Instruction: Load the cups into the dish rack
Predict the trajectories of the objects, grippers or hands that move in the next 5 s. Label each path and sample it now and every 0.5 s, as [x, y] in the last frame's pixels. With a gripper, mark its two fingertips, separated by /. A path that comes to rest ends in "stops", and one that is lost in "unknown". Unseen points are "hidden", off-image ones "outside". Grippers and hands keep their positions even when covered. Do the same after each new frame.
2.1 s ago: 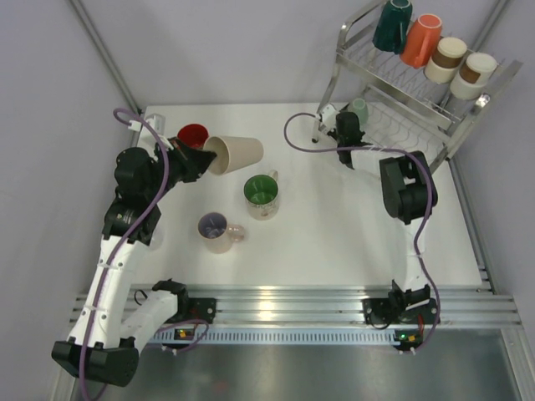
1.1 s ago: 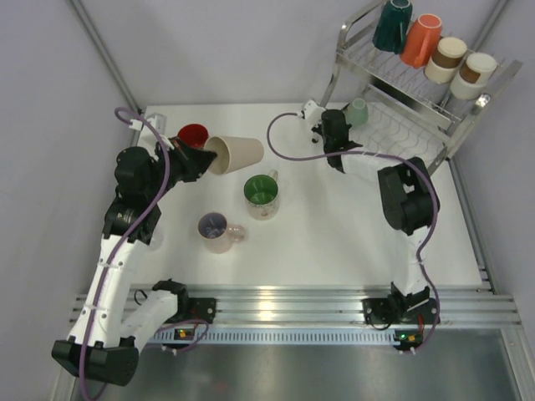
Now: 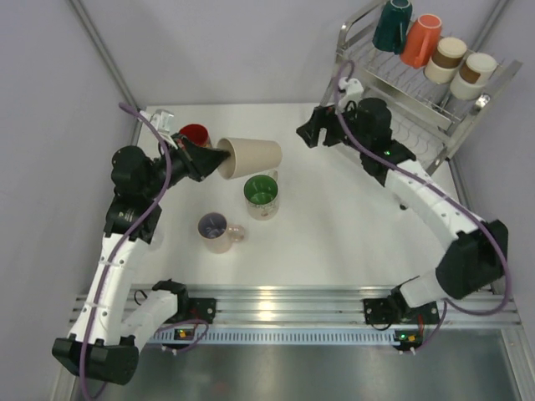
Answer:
tall beige tumbler: [248, 158] [247, 126] [240, 125] [240, 129] [242, 132] [268, 132] [312, 118] [338, 117] [344, 119] [344, 120] hidden
robot's left gripper: [228, 151]/[228, 151] [225, 114]/[225, 115] [222, 116]/[222, 116] [223, 120]/[223, 120] [228, 128]/[228, 132] [231, 133]/[234, 142] [226, 140]/[238, 141] [205, 144]/[225, 144] [196, 146]/[220, 147] stops
robot's right gripper: [297, 130]/[319, 123] [296, 140]/[293, 138] [280, 133]/[269, 119] [254, 129]/[247, 119] [253, 132]/[247, 122] [274, 131]/[271, 125] [320, 119]/[324, 115] [326, 110]/[348, 109] [327, 120]/[348, 117] [332, 118]/[353, 116] [340, 115]/[360, 115]

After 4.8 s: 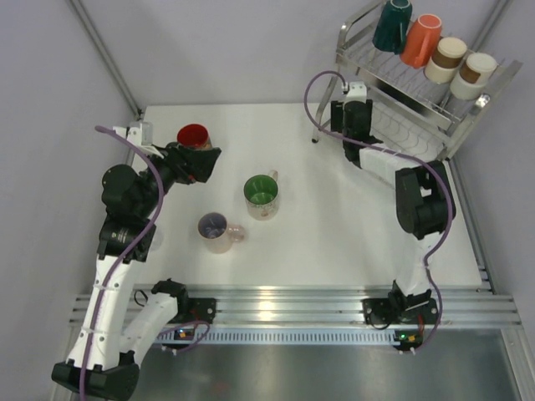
robot's left gripper: [194, 147]/[218, 148] [194, 147]/[218, 148] [194, 147]/[218, 148] [194, 144]/[218, 145] [195, 143]/[218, 145] [191, 144]/[216, 144] [192, 150]/[218, 149] [188, 138]/[214, 136] [196, 129]/[218, 129] [200, 123]/[220, 123] [198, 114]/[216, 116]
robot's right gripper: [339, 117]/[359, 116] [338, 115]/[357, 115] [344, 112]/[364, 113] [337, 112]/[357, 113] [336, 114]/[359, 115] [338, 120]/[363, 120] [333, 138]/[358, 135] [318, 157]/[337, 148] [334, 163]/[334, 163] [319, 179]/[319, 179] [318, 181]/[318, 181]

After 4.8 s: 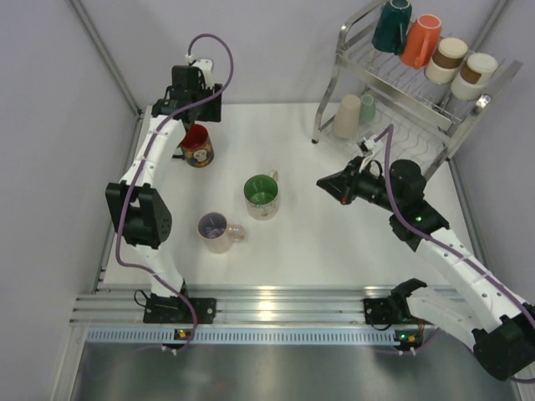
robot's left gripper: [200, 112]/[219, 114] [200, 128]/[217, 132] [227, 149]/[244, 155] [248, 172]/[265, 181] [222, 173]/[244, 167] [225, 160]/[235, 137] [242, 156]/[249, 130] [265, 189]/[271, 167] [268, 212]/[275, 193] [263, 212]/[269, 193] [264, 211]/[267, 202]
robot's right gripper: [317, 181]/[317, 181] [316, 182]/[317, 182] [318, 181]/[319, 180] [325, 175]/[327, 174] [324, 175]/[330, 172] stops

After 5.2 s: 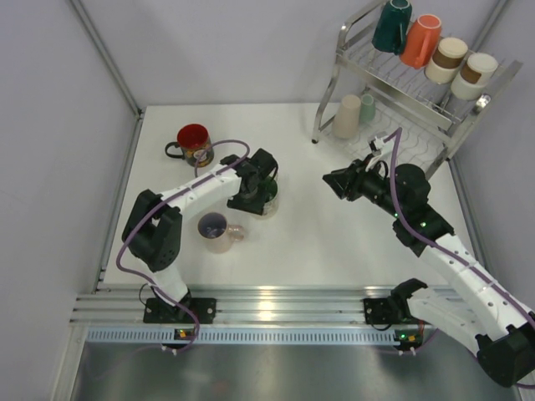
floral mug with green interior: [262, 196] [255, 171] [248, 146] [268, 166] [272, 174] [274, 175] [273, 174] [273, 174] [273, 176] [282, 171] [302, 167]
robot's left gripper: [261, 212]/[264, 202] [255, 200]/[256, 197] [238, 160]/[239, 158] [249, 161]/[252, 162] [256, 163]/[258, 165] [260, 160]/[262, 162] [259, 159]/[261, 161] [259, 160]/[261, 162] [258, 160]/[261, 163] [250, 157]/[256, 163] [221, 145]/[248, 151]
robot's right gripper: [324, 175]/[331, 172] [320, 178]/[327, 175] [305, 177]/[317, 171] [298, 196]/[304, 192] [292, 196]/[296, 198] [285, 201]/[285, 202] [281, 205]/[278, 206] [275, 207]/[275, 207] [276, 207]/[275, 207] [279, 200]/[279, 201] [294, 192]/[296, 193]

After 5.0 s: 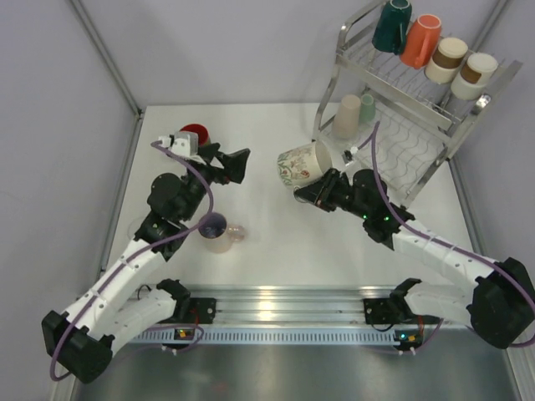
floral mug with green interior: [303, 166] [330, 153] [356, 139] [376, 127] [378, 125] [380, 122] [382, 119] [385, 116] [388, 115] stops
robot's left gripper: [220, 144]/[248, 149] [211, 156]/[240, 153] [207, 162]/[236, 158] [203, 163]/[232, 159] [196, 163]/[225, 158] stops
robot's right gripper: [296, 191]/[298, 192] [324, 169]/[327, 171] [344, 161]/[348, 163] [365, 156]/[368, 158] [364, 155]/[367, 156] [367, 149]/[370, 151] [369, 147]/[372, 147] [376, 138]/[379, 139] [377, 136]/[384, 137] [381, 134]/[390, 136] [385, 137]/[392, 138]

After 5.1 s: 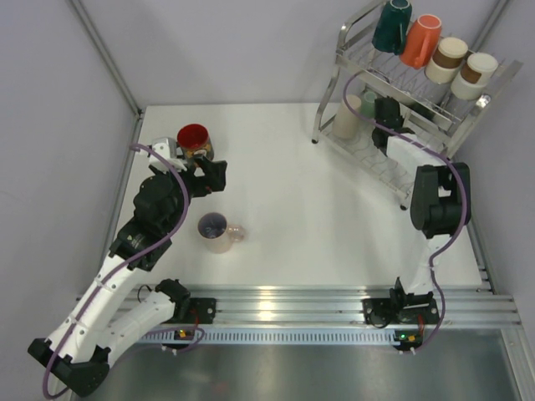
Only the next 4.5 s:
robot's left gripper: [195, 166]/[224, 162] [199, 167]/[228, 163] [201, 166]/[230, 163] [201, 166]/[229, 163] [201, 166]/[229, 163] [197, 160]/[225, 154] [175, 161]/[203, 152] [180, 208]/[200, 198] [192, 229]/[206, 221] [203, 230]/[209, 226]
robot's right gripper: [387, 135]/[392, 137] [392, 130]/[396, 130] [391, 130]/[403, 131] [384, 139]/[402, 140] [379, 145]/[395, 146] [359, 157]/[375, 154] [321, 168]/[334, 165] [307, 183]/[316, 180] stops

